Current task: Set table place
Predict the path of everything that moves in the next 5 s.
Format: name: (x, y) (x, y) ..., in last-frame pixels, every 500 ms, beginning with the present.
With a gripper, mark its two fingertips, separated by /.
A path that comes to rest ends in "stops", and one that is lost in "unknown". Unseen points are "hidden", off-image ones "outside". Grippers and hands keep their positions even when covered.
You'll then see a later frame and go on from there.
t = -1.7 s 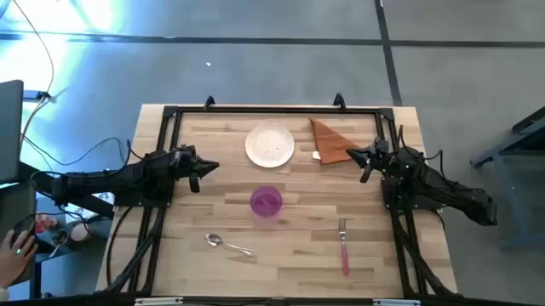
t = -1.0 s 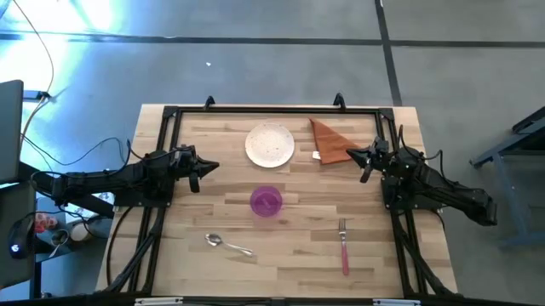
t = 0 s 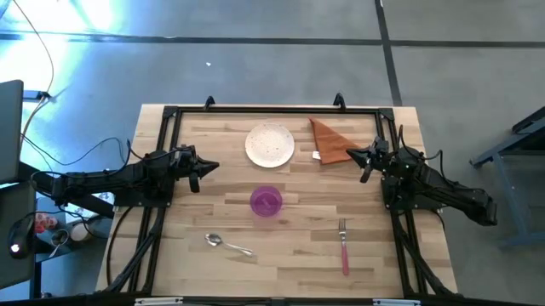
robot's left gripper: (219, 165)/(219, 165) (219, 160)/(219, 160) (217, 155)/(217, 155) (216, 150)/(216, 150) (217, 155)/(217, 155) (219, 161)/(219, 161) stops
robot's right gripper: (346, 150)/(346, 150) (346, 150)/(346, 150) (346, 150)/(346, 150) (344, 144)/(344, 144) (306, 145)/(306, 145) (273, 141)/(273, 141) (264, 151)/(264, 151) (269, 150)/(269, 150) (270, 148)/(270, 148) (273, 152)/(273, 152) (281, 149)/(281, 149)

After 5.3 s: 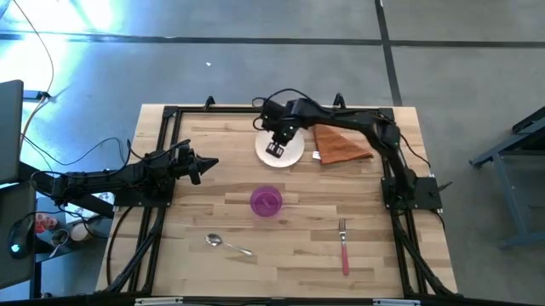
purple plastic cup: (266, 201) (266, 201) (266, 201) (266, 201) (267, 195) (273, 171) (279, 139) (278, 144) stops
robot's right gripper: (277, 143)/(277, 142) (281, 171)/(281, 171) (277, 188)/(281, 182) (269, 193)/(274, 185) (273, 192)/(274, 191) (277, 138)/(277, 138) (288, 129)/(288, 129) (285, 135)/(285, 135) (289, 135)/(289, 135) (286, 137)/(287, 136) (286, 129)/(290, 125)

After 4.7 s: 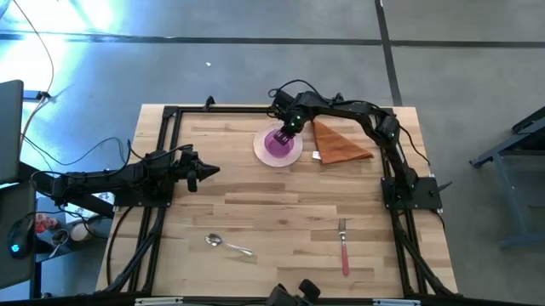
fork with pink handle: (344, 247) (344, 247) (344, 247) (344, 247) (344, 247) (343, 244) (342, 239) (330, 211) (314, 178) (298, 144) (294, 147)
robot's left gripper: (220, 170)/(220, 170) (220, 169)/(220, 169) (220, 169)/(220, 169) (220, 168)/(220, 168) (220, 168)/(220, 168) (220, 167)/(220, 167) (220, 168)/(220, 168) (221, 164)/(221, 164) (236, 163)/(236, 165) (277, 148)/(279, 154) (282, 136)/(284, 142)
robot's right gripper: (285, 137)/(288, 135) (294, 124)/(298, 120) (332, 174)/(339, 172) (342, 227)/(348, 226) (343, 245)/(349, 244) (339, 245)/(345, 244) (339, 240)/(340, 240) (323, 196)/(323, 196) (298, 150)/(298, 150) (296, 142)/(296, 142) (299, 146)/(299, 146)

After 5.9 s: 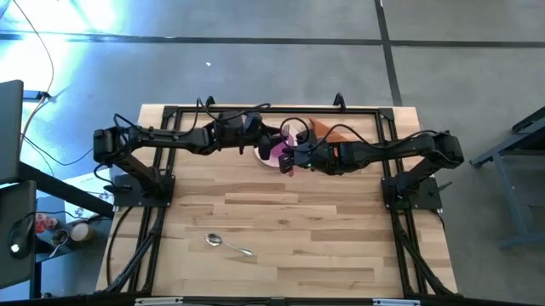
fork with pink handle: (288, 150) (288, 151) (288, 151) (281, 152) (257, 155) (240, 158) (246, 161) (244, 156) stops
robot's left gripper: (282, 130)/(286, 137) (287, 127)/(290, 133) (289, 130)/(289, 130) (289, 129)/(289, 129) (245, 117)/(245, 117) (241, 137)/(241, 137) (250, 142)/(250, 142) (248, 138)/(248, 138) (246, 139)/(246, 139) stops
robot's right gripper: (287, 149)/(287, 149) (286, 149)/(286, 149) (286, 149)/(286, 149) (281, 159)/(288, 155) (313, 141)/(320, 137) (309, 144)/(317, 141) (307, 151)/(314, 147) stops

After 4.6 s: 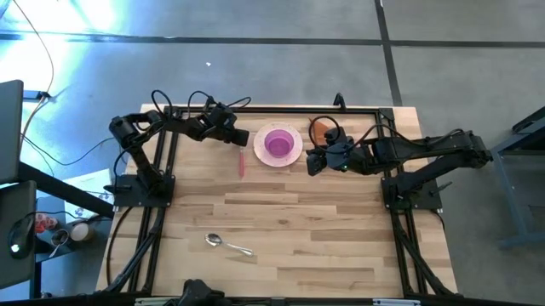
robot's left gripper: (243, 138)/(243, 138) (243, 139)/(245, 140) (236, 135)/(241, 137) (233, 162)/(234, 162) (235, 179)/(235, 179) (239, 183)/(239, 183) (241, 177)/(241, 177) (243, 169)/(243, 169) (250, 172)/(250, 172) (214, 203)/(214, 205) (205, 223)/(212, 232)
robot's right gripper: (307, 152)/(314, 148) (306, 153)/(313, 149) (306, 154)/(313, 150) (306, 154)/(313, 150) (306, 153)/(313, 149) (306, 153)/(313, 149) (306, 153)/(313, 149) (305, 154)/(313, 150) (305, 155)/(312, 151) (305, 158)/(312, 153) (305, 165)/(311, 159)

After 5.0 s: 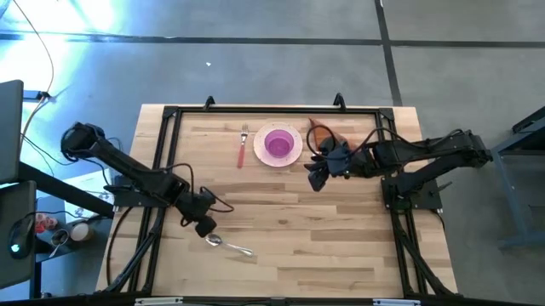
metal spoon: (228, 245) (228, 245) (230, 246) (239, 237) (250, 222) (257, 173) (261, 174) (261, 175) (261, 175) (265, 172) (269, 168)
robot's left gripper: (205, 223)/(212, 232) (205, 232)/(212, 237) (208, 241)/(215, 246) (219, 237)/(219, 237) (231, 218)/(231, 218) (236, 167)/(236, 167) (241, 166)/(241, 166) stops
robot's right gripper: (305, 165)/(311, 159) (305, 167)/(311, 161) (305, 166)/(311, 160) (305, 166)/(311, 160) (300, 172)/(304, 166) (281, 180)/(282, 176) (280, 179)/(282, 175) (277, 187)/(279, 183) (284, 180)/(286, 176) (281, 187)/(282, 183) (277, 185)/(277, 185)

